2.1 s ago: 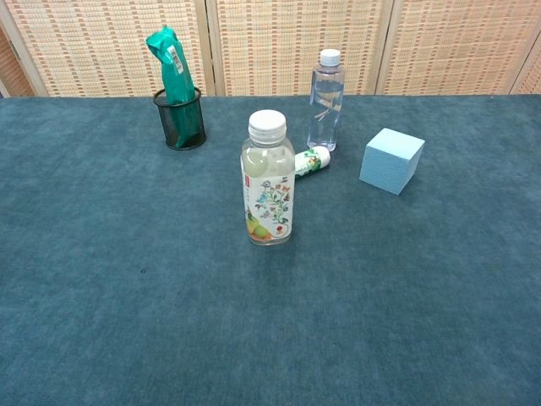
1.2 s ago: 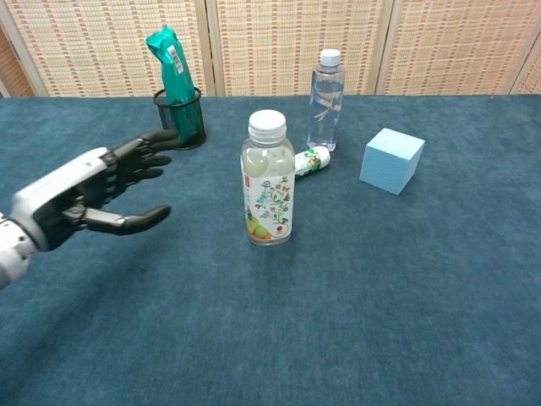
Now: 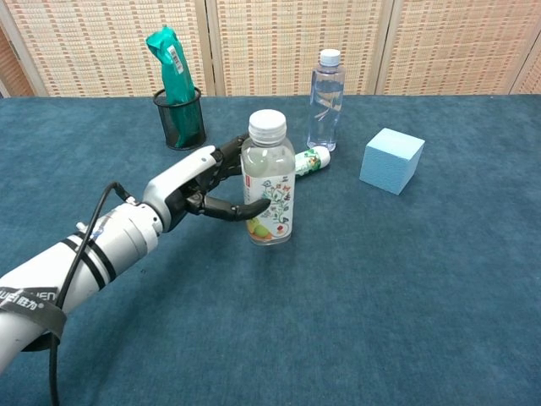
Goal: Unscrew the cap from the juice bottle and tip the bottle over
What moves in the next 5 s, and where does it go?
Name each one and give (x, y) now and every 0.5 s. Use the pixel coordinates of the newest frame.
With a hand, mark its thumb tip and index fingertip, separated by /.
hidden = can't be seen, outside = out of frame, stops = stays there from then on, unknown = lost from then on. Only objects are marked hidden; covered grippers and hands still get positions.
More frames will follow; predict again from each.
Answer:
clear juice bottle with fruit label: (269, 185) (276, 184) (273, 183) (273, 187) (275, 190) (279, 191) (278, 191) (277, 194) (280, 199) (281, 198) (281, 191)
white bottle cap: (267, 125) (282, 124) (275, 124) (276, 124) (278, 127) (286, 129) (286, 129) (284, 134) (291, 143) (294, 140) (297, 129)
left robot hand: (270, 201)/(264, 135) (288, 202)/(276, 138) (290, 197)/(280, 148) (291, 197)/(282, 155) (292, 200)/(284, 159) (297, 203)/(287, 162) (297, 204)/(287, 162) (298, 211)/(288, 168) (303, 222)/(293, 176) (305, 221)/(294, 178) (305, 212)/(293, 175)
right robot hand: outside outside outside (495, 113)/(434, 47) (406, 144)/(348, 97) (365, 152)/(314, 117) (348, 158)/(302, 125) (335, 149)/(301, 128) (326, 145)/(303, 132) (325, 138)/(298, 126) (334, 131)/(299, 114)

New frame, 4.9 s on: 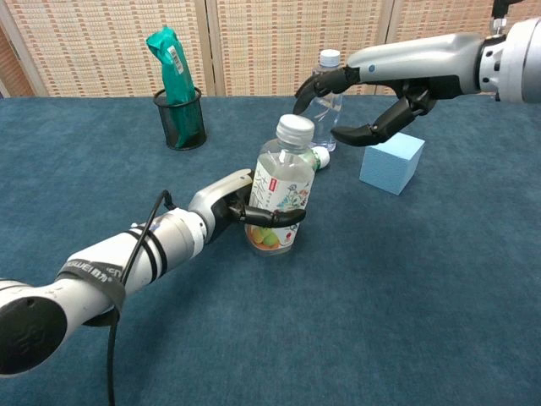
white bottle cap: (295, 129) (304, 125) (298, 123) (300, 126) (298, 127) (300, 124) (302, 126) (303, 126) (303, 125) (299, 122) (357, 279)
right robot hand: (332, 131)/(296, 113) (345, 133)/(313, 118) (341, 138)/(313, 124) (328, 136)/(303, 117) (316, 132)/(289, 112) (315, 113)/(283, 96) (333, 127)/(300, 110) (328, 128)/(294, 108) (328, 119)/(291, 93) (327, 130)/(289, 105) (327, 128)/(290, 109)

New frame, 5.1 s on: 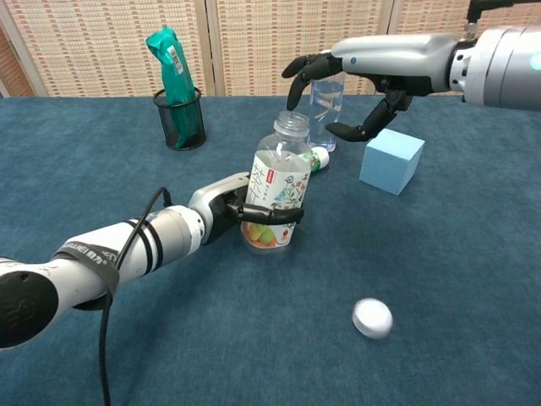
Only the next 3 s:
clear juice bottle with fruit label: (277, 186) (260, 181) (219, 192) (193, 218) (190, 226) (191, 223) (200, 217)
white bottle cap: (372, 318) (414, 340) (418, 338) stops
left robot hand: (303, 212)/(289, 175) (279, 210)/(267, 165) (220, 218)/(230, 159) (180, 242)/(216, 171) (183, 255)/(216, 187) (192, 243)/(220, 179) (206, 218)/(229, 152)
right robot hand: (327, 127)/(290, 109) (357, 107)/(310, 64) (379, 107)/(330, 58) (394, 112)/(343, 62) (413, 110)/(360, 60) (425, 107)/(372, 55) (430, 102)/(376, 50)

